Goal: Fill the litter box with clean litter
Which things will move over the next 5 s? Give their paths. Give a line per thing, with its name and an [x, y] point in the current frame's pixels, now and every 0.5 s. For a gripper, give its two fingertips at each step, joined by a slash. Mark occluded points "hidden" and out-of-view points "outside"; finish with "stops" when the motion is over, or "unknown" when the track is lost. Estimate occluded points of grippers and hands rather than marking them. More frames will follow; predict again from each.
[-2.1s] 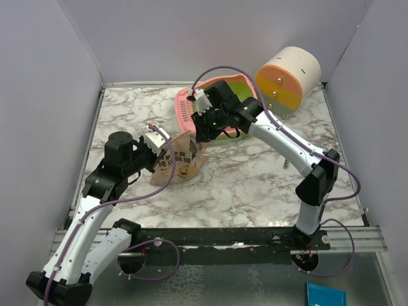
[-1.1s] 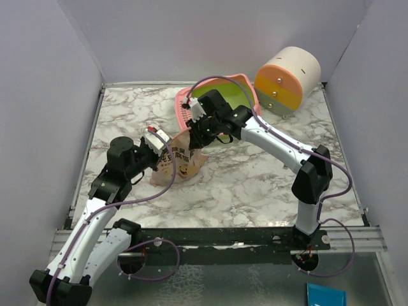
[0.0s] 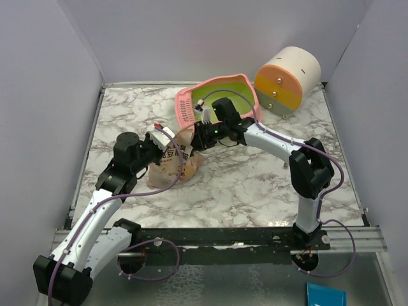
metal scoop: [189, 154] [190, 151] [190, 148] [200, 142] [204, 140] [209, 138] [213, 132] [219, 122] [220, 102] [225, 83] [237, 77]
robot's left gripper: [169, 141]/[170, 142] [167, 137]/[168, 137] [164, 141]/[164, 142] [163, 144]/[164, 145] [162, 144]/[163, 145] stops
robot's right gripper: [187, 152]/[190, 151] [190, 146]/[192, 146] [198, 140]/[199, 141] [210, 134]/[212, 135] [223, 130]/[224, 131] [228, 134]/[229, 135] [235, 128]/[236, 130] [241, 124]/[241, 125] [243, 103]/[243, 105] [243, 80]/[244, 81] [251, 74]/[253, 76]

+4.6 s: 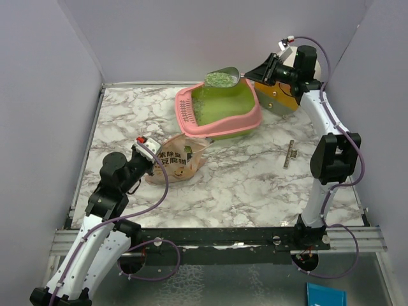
metal scoop: [226, 78] [241, 76] [256, 66] [255, 65] [250, 70] [241, 79] [225, 95] [217, 131] [209, 137] [201, 141] [199, 144]
robot's right gripper: [246, 75]/[248, 77] [256, 74]/[259, 75] [270, 65]/[274, 65] [274, 64]/[278, 64] [250, 70]/[254, 67] [246, 78]/[250, 75] [238, 93]/[242, 91] [233, 124]/[236, 121] [222, 128]/[225, 126] [209, 133]/[212, 130] [200, 136]/[203, 133]

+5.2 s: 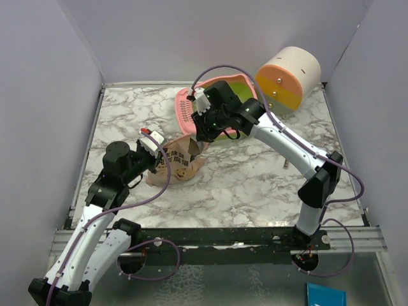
metal scoop: [198, 145] [194, 150] [190, 155] [189, 156] [189, 154] [191, 151] [197, 146] [202, 143] [204, 144] [208, 145] [210, 144]
robot's right gripper: [199, 138]/[202, 135] [192, 145]/[196, 142] [186, 152]/[190, 150] [184, 154]/[187, 151] [189, 150]/[191, 150] [197, 143]/[198, 144] [209, 139]/[209, 141] [217, 136]/[217, 137] [220, 139]/[220, 141] [226, 140]/[226, 142] [228, 140]/[228, 143]

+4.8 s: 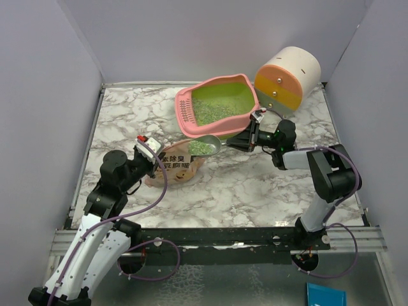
metal scoop: [210, 145] [212, 143] [219, 120] [227, 82] [239, 68] [256, 62] [253, 59] [244, 60] [235, 68] [222, 78] [218, 127]
robot's right gripper: [228, 141]/[227, 143] [232, 139]/[231, 141] [241, 121]/[240, 124] [250, 79]/[250, 81] [258, 68]/[260, 69] [273, 65]/[276, 65] [268, 58]/[273, 57] [251, 62]/[256, 59] [248, 68]/[253, 65] [235, 75]/[240, 72] [230, 122]/[233, 119]

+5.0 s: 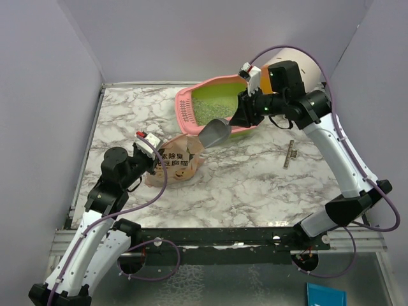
metal scoop: [217, 131] [208, 136] [198, 142] [195, 146] [194, 150] [193, 153] [191, 156] hidden hidden [185, 157] [190, 153]
tan litter bag: [177, 161] [177, 161] [177, 162] [176, 163] [176, 164] [175, 164] [174, 165] stops
robot's right gripper: [230, 122]/[233, 120] [222, 126]/[225, 123] [201, 136]/[204, 133] [195, 141]/[199, 137] [193, 145]/[197, 141] [191, 149]/[194, 146] [187, 154]/[189, 151] [181, 158]/[183, 155] [186, 159]/[188, 158] [187, 157]/[189, 157] [196, 152]/[197, 153]

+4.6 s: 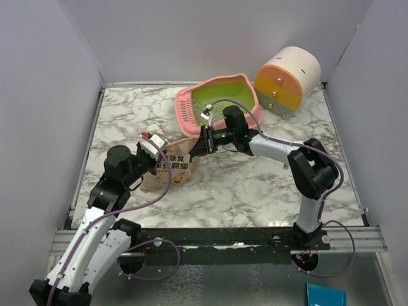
metal scoop: [186, 157] [191, 153] [197, 149] [202, 146] [208, 146] [214, 139] [221, 127] [227, 115] [228, 91] [230, 76] [232, 75]
robot's right gripper: [188, 156]/[189, 156] [198, 151]/[198, 152] [211, 142]/[211, 144] [214, 142]/[214, 144] [227, 140]/[227, 142] [236, 140]/[235, 142] [244, 133]/[244, 135] [247, 116]/[246, 118] [249, 99]/[247, 101] [254, 74]/[256, 75] [257, 73]/[261, 73]

